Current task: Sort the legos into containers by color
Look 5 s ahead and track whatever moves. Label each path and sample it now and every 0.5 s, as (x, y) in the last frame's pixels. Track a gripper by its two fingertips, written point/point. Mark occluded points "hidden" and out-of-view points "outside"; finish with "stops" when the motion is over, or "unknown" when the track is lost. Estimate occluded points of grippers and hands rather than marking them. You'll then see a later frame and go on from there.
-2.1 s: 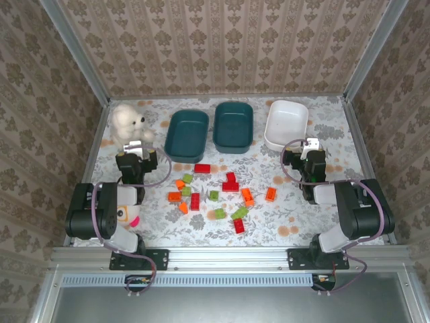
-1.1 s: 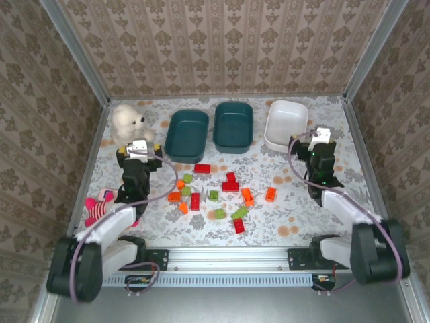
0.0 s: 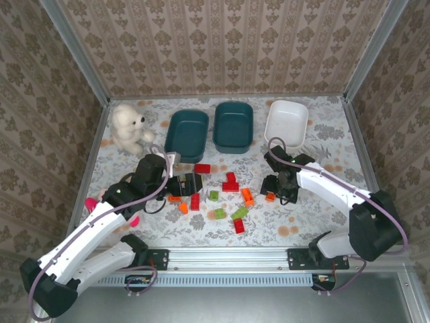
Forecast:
orange lego brick: (271, 194) (274, 171) (278, 148) (281, 130) stops
small red lego brick: (230, 177) (230, 177) (230, 177) (230, 177) (230, 177) (230, 177) (230, 177) (230, 177) (230, 177) (216, 164) (187, 138)
robot's left gripper: (179, 182)/(200, 181) (183, 182)/(204, 181) (183, 180)/(204, 178) (188, 169)/(210, 166) (187, 168)/(208, 163) (191, 173)/(212, 169) (196, 181)/(215, 177) (216, 176)/(235, 173) (223, 178)/(234, 176) (222, 169)/(229, 168) (180, 135)/(187, 134)
robot's right gripper: (267, 193)/(285, 199) (265, 195)/(277, 198) (267, 167)/(273, 169) (280, 128)/(285, 130) (277, 129)/(288, 133) (276, 104)/(291, 110) (257, 190)/(272, 188) (253, 197)/(268, 195) (256, 197)/(271, 196) (256, 196)/(272, 195) (246, 191)/(262, 189)

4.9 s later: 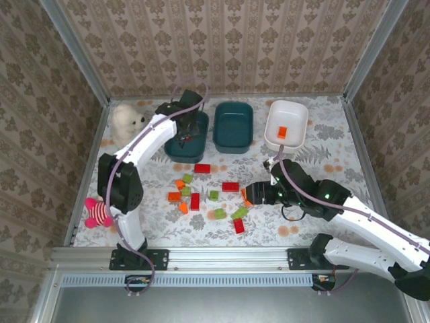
long green lego brick: (239, 213) (239, 213) (239, 213) (239, 213) (239, 213) (237, 198) (233, 172) (229, 147) (231, 137) stops
robot's left gripper: (183, 135)/(190, 134) (181, 139)/(187, 138) (182, 140)/(193, 138) (178, 131)/(196, 128) (171, 176)/(189, 173) (164, 185)/(181, 182) (166, 188)/(183, 186) (172, 183)/(189, 180) (168, 179)/(185, 174) (163, 179)/(181, 173) (160, 180)/(177, 174)
robot's right gripper: (248, 192)/(264, 190) (244, 190)/(260, 188) (243, 196)/(260, 194) (243, 208)/(259, 212) (234, 208)/(245, 217) (238, 211)/(245, 217) (226, 194)/(232, 198) (223, 139)/(229, 141) (231, 135)/(236, 137) (228, 129)/(239, 134) (237, 84)/(251, 89)

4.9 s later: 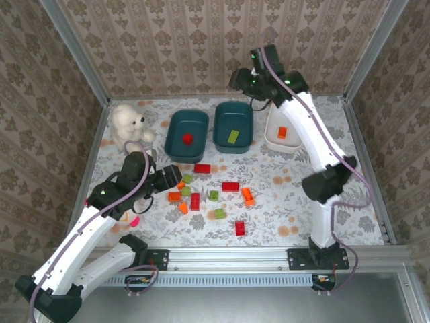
red lego brick: (240, 228) (240, 228) (240, 228) (240, 228) (243, 225) (211, 168) (202, 153) (200, 151) stops
robot's left gripper: (160, 179)/(177, 173) (193, 195)/(210, 196) (221, 219)/(241, 222) (234, 225)/(251, 226) (240, 222)/(248, 223) (213, 164)/(221, 163) (185, 143)/(192, 143) (191, 145)/(198, 145) (191, 146)/(203, 145) (169, 126)/(185, 121) (118, 171)/(135, 160)
robot's right gripper: (234, 83)/(247, 89) (246, 170)/(260, 170) (270, 192)/(286, 192) (275, 195)/(290, 195) (274, 195)/(290, 195) (256, 181)/(271, 180) (235, 171)/(251, 170) (237, 168)/(253, 168) (238, 167)/(254, 168) (219, 172)/(235, 169) (175, 215)/(188, 205)

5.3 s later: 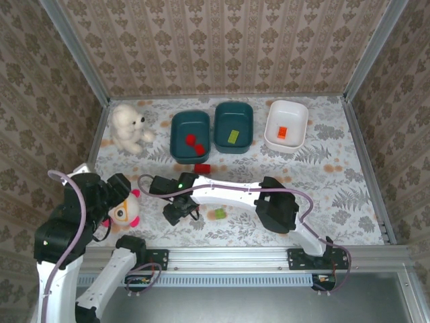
small orange lego brick: hidden hidden (183, 209) (183, 209) hidden (273, 136) (274, 139) (276, 139) hidden (276, 139) (276, 139)
robot's left gripper: (105, 191)/(122, 178) (104, 197)/(121, 184) (105, 198)/(122, 185) (111, 197)/(127, 186) (142, 189)/(155, 180) (180, 172)/(194, 167) (181, 164)/(196, 159) (179, 164)/(194, 159) (173, 172)/(189, 168) (179, 195)/(194, 194) (183, 204)/(198, 203)
robot's right gripper: (175, 218)/(187, 207) (177, 213)/(188, 203) (179, 209)/(186, 202) (179, 207)/(185, 202) (218, 150)/(224, 148) (272, 132)/(278, 134) (272, 136)/(279, 138) (271, 119)/(283, 123) (240, 132)/(257, 132) (238, 197)/(254, 195) (236, 197)/(251, 195)

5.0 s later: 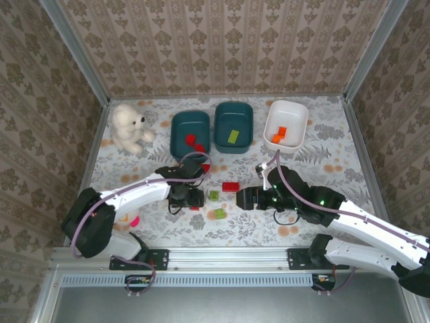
long red lego brick: (195, 201) (196, 199) (197, 196) (197, 195) (197, 194) hidden (183, 145) (186, 149) stops
robot's left gripper: (183, 203)/(198, 203) (190, 202)/(201, 203) (191, 195)/(205, 196) (192, 196)/(203, 198) (193, 194)/(200, 196) (179, 144)/(186, 143) (179, 147)/(186, 146) (183, 151)/(189, 150) (182, 152)/(194, 148) (169, 129)/(186, 123) (150, 189)/(166, 185)
robot's right gripper: (236, 197)/(251, 195) (236, 197)/(251, 195) (234, 196)/(250, 194) (234, 194)/(250, 193) (235, 194)/(250, 193) (237, 186)/(253, 185) (238, 185)/(254, 184) (240, 181)/(256, 182) (242, 180)/(258, 181) (229, 178)/(246, 175) (205, 211)/(221, 204)

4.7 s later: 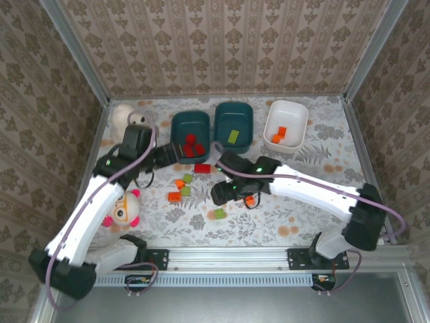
small green lego brick: (186, 191) (186, 191) hidden hidden hidden hidden hidden (224, 133) (222, 138) stops
robot's left gripper: (161, 157)/(178, 151) (144, 200)/(160, 195) (137, 205)/(153, 200) (136, 205)/(152, 200) (136, 205)/(152, 199) (143, 202)/(158, 197) (166, 176)/(181, 170) (172, 166)/(187, 161) (172, 166)/(186, 160) (171, 168)/(186, 163) (186, 174)/(202, 171)
robot's right gripper: (217, 198)/(234, 192) (191, 206)/(206, 198) (188, 201)/(201, 189) (185, 195)/(197, 184) (185, 192)/(193, 185) (192, 191)/(198, 186) (220, 137)/(227, 136) (221, 132)/(228, 133) (218, 137)/(228, 139) (222, 110)/(235, 112) (241, 161)/(254, 160)

